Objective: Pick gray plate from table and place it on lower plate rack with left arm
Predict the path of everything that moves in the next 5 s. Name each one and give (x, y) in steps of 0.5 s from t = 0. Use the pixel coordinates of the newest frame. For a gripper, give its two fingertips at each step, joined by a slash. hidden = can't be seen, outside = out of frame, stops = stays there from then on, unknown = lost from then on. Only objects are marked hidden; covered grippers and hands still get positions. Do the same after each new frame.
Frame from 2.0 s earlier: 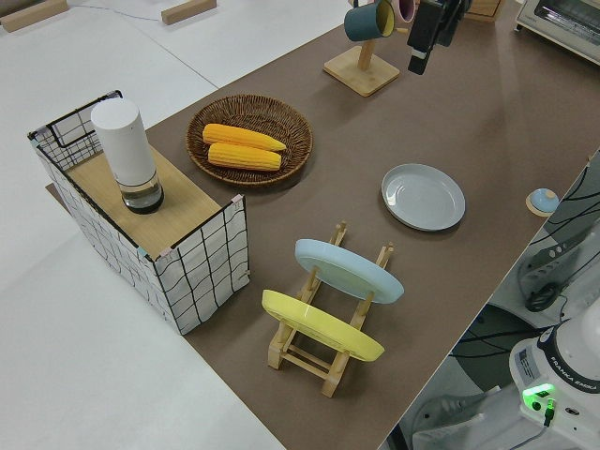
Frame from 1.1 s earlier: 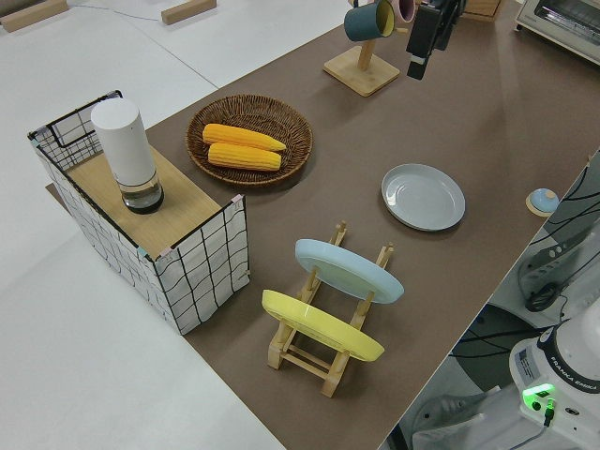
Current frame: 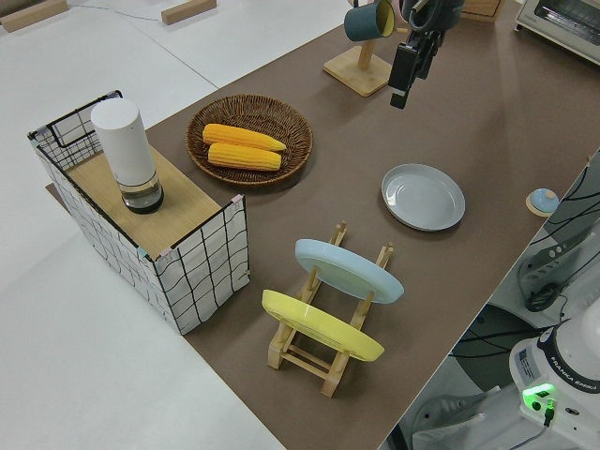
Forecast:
gray plate: (423, 197) (423, 197) (423, 197) (423, 197) (423, 197) (423, 197) (423, 197) (422, 197) (422, 197) (412, 185) (401, 172)
robot gripper: (397, 106)/(421, 77) (386, 136)/(408, 107) (382, 163)/(402, 134) (386, 185)/(405, 156) (391, 207)/(409, 178) (395, 223)/(412, 194) (398, 228)/(412, 204) (401, 226)/(410, 211) (404, 223)/(407, 218) (396, 209)/(399, 204) (388, 193)/(390, 188)

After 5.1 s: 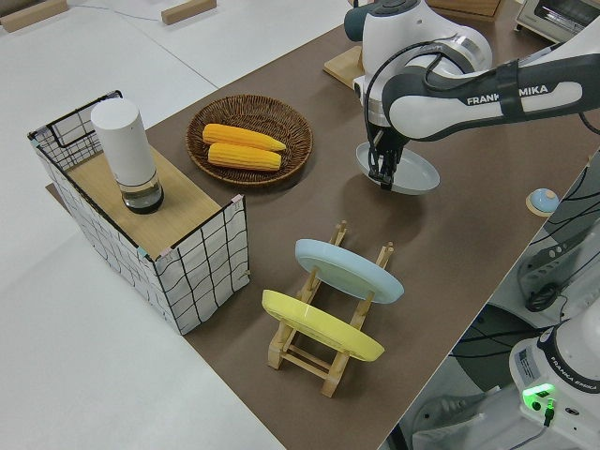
gray plate: (397, 169) (394, 179) (391, 188) (382, 198) (374, 210) (371, 217) (373, 213) (377, 212) (376, 215) (376, 218) (373, 223)
robot gripper: (385, 188)/(388, 184) (384, 188)/(387, 183) (382, 188)/(385, 182) (378, 191)/(381, 185) (376, 198)/(378, 193) (379, 205)/(380, 200) (384, 199)/(386, 194) (390, 195)/(392, 190) (391, 198)/(392, 192) (392, 200)/(393, 195) (392, 200)/(390, 197)

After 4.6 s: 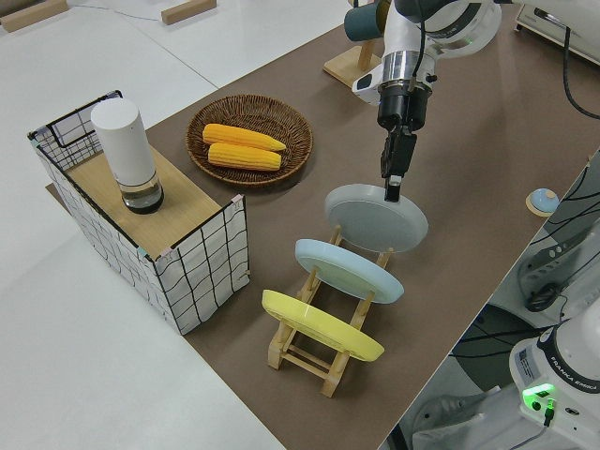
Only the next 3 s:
gray plate: (376, 218) (372, 224) (369, 230) stops
robot gripper: (392, 201)/(393, 195) (392, 200)/(390, 198) (393, 193)/(388, 194) (400, 148)/(395, 142) (399, 116)/(402, 105) (392, 96)/(407, 79) (384, 76)/(413, 54)

